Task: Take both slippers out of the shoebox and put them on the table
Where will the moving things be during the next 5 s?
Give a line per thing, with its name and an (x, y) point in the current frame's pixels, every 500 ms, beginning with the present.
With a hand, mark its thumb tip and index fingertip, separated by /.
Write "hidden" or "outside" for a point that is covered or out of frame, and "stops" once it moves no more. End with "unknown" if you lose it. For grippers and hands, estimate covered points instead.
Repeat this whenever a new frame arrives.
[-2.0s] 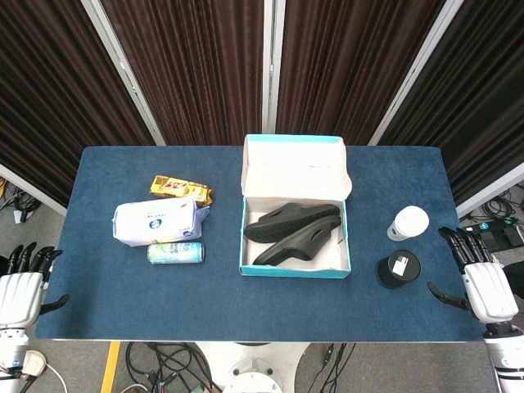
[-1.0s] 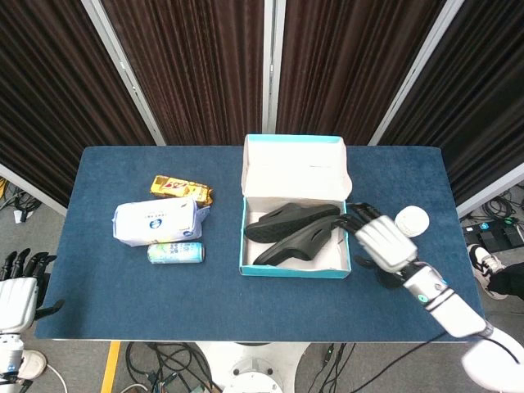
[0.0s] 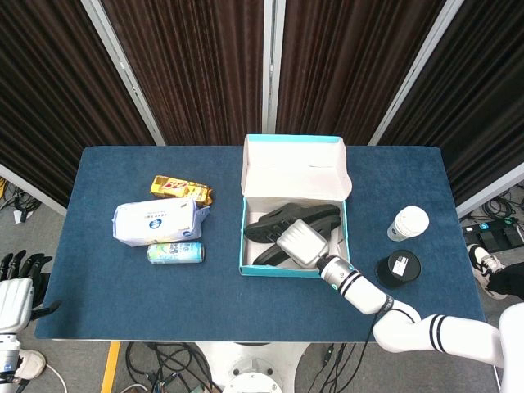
black slipper: (300, 242) (300, 242) (300, 243) (303, 246) (299, 235) (281, 252) (256, 310) (244, 329) (234, 312) (232, 305) (231, 302)
right robot hand: (278, 255)/(267, 237) (278, 259)/(264, 240) (282, 260)/(269, 242) (288, 261)/(276, 243) (291, 247)/(276, 226) (277, 260)/(259, 236) (255, 306)/(236, 287) (244, 318)/(221, 305) (235, 301)/(209, 281) (233, 289)/(198, 251) (257, 256)/(226, 219)

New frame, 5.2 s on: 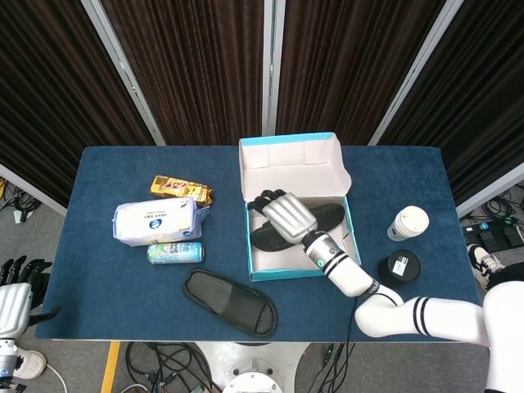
black slipper: (296, 227) (296, 227) (294, 227) (293, 231) (293, 231) (292, 231) (298, 239) (295, 232) (289, 223) (283, 229) (285, 284)
right robot hand: (273, 237)/(248, 206) (293, 233)/(278, 205) (288, 238)/(272, 208) (288, 246)/(271, 214) (287, 246)/(269, 217) (282, 250)/(263, 220) (286, 255)/(268, 229) (283, 244)/(265, 219) (279, 233)/(261, 208) (276, 237)/(258, 212) (281, 285)/(264, 257)

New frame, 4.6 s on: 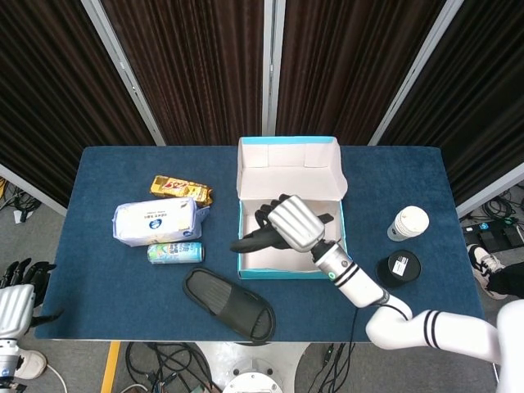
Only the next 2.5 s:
black slipper: (282, 234) (286, 296) (301, 305) (302, 298) (303, 292) (303, 292)
right robot hand: (276, 242)/(256, 216) (282, 296)/(266, 268) (297, 308)/(278, 283) (289, 306)/(268, 275) (296, 298)/(274, 260) (350, 277)/(333, 223)

